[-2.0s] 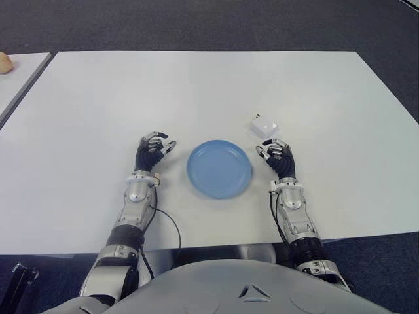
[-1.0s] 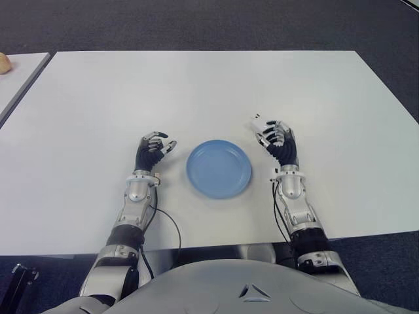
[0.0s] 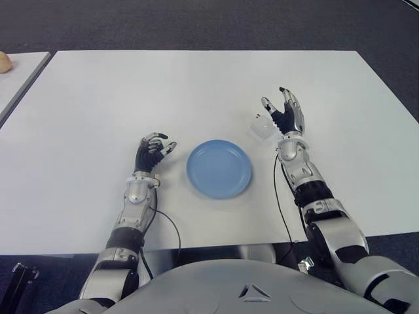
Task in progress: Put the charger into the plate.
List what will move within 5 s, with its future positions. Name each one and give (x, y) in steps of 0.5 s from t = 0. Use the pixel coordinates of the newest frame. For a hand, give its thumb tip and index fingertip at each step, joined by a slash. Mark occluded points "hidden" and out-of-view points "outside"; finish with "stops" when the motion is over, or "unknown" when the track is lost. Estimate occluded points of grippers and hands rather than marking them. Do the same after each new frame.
white charger: (263, 126) (263, 126) (260, 127) (257, 128) (254, 129) stops
right robot hand: (263, 99)/(280, 88) (261, 111)/(277, 103) (257, 117)/(275, 108) (253, 123)/(272, 113) (250, 127)/(271, 116) (248, 127)/(270, 116) (247, 129)/(269, 112) (251, 127)/(272, 104) (256, 123)/(274, 100) (254, 124)/(270, 104) (253, 125)/(266, 109)

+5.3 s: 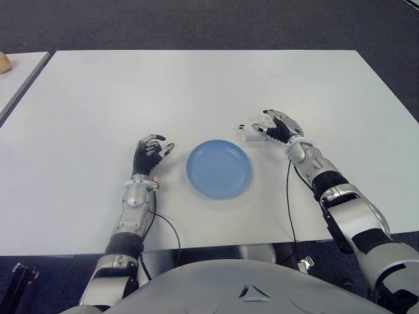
white charger: (255, 132) (254, 133) (252, 136) (250, 139) (249, 149) (247, 157) stops
blue plate: (219, 169) (219, 169) (219, 169) (219, 169) (214, 172) (209, 176) stops
right robot hand: (253, 126)/(264, 111) (251, 132)/(262, 117) (249, 137)/(260, 120) (247, 140)/(257, 123) (242, 150)/(250, 129) (235, 152)/(247, 132) (235, 150)/(250, 132) (240, 148)/(254, 132) (244, 149)/(260, 132) (253, 145)/(272, 127) (266, 143)/(289, 125)

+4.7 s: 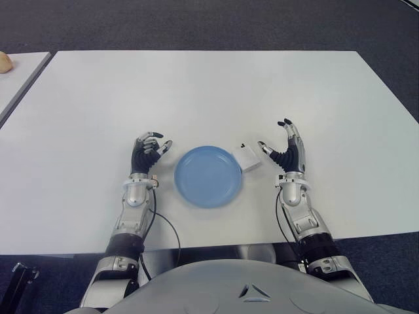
right robot hand: (259, 143)/(278, 123) (270, 144)/(297, 126) (278, 143)/(306, 128) (274, 140)/(300, 125) (263, 140)/(285, 124) (254, 145)/(273, 125) (247, 148)/(263, 128) (244, 146)/(258, 131) (240, 149)/(254, 133) (238, 151)/(254, 132) (237, 153)/(257, 129)

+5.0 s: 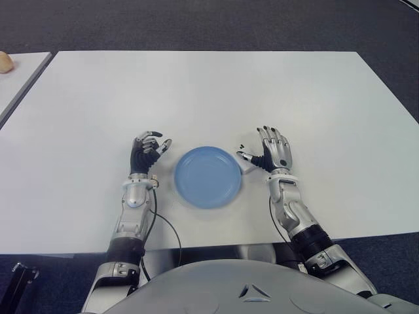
white charger: (246, 160) (247, 160) (253, 160) (258, 160) (261, 161) stops
right robot hand: (237, 153)/(257, 129) (238, 154)/(260, 127) (245, 153)/(270, 126) (250, 152)/(276, 126) (254, 150)/(279, 126) (257, 149)/(282, 127) (256, 145)/(280, 122) (251, 148)/(278, 123) (246, 153)/(273, 131) (254, 149)/(277, 140) (259, 146)/(280, 139)

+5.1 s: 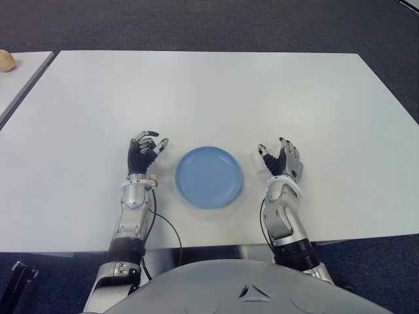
white charger: (264, 161) (264, 161) (264, 162) (258, 169) (256, 170) (256, 170) (255, 172) (252, 178) (247, 186) (247, 190) (247, 191)
right robot hand: (259, 145)/(280, 139) (262, 143)/(282, 138) (255, 152)/(272, 146) (254, 161)/(269, 153) (255, 165)/(269, 157) (255, 169)/(269, 159) (254, 172)/(270, 161) (249, 178)/(269, 165) (241, 188)/(266, 167) (240, 191)/(263, 166) (240, 192)/(260, 164)

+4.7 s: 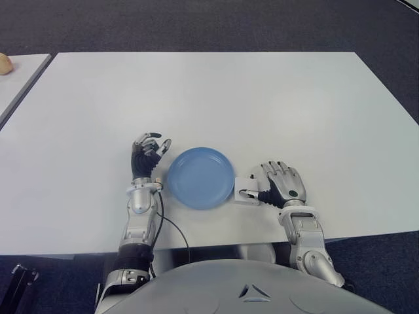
white charger: (247, 190) (247, 192) (252, 189) (256, 187) (261, 184) stops
right robot hand: (240, 192)/(262, 166) (240, 193)/(259, 163) (244, 167)/(256, 138) (248, 142)/(252, 113) (252, 116)/(249, 88) (268, 153)/(256, 123) (270, 194)/(257, 160) (268, 211)/(262, 176) (267, 214)/(265, 180) (268, 212)/(267, 178) (267, 210)/(267, 176)

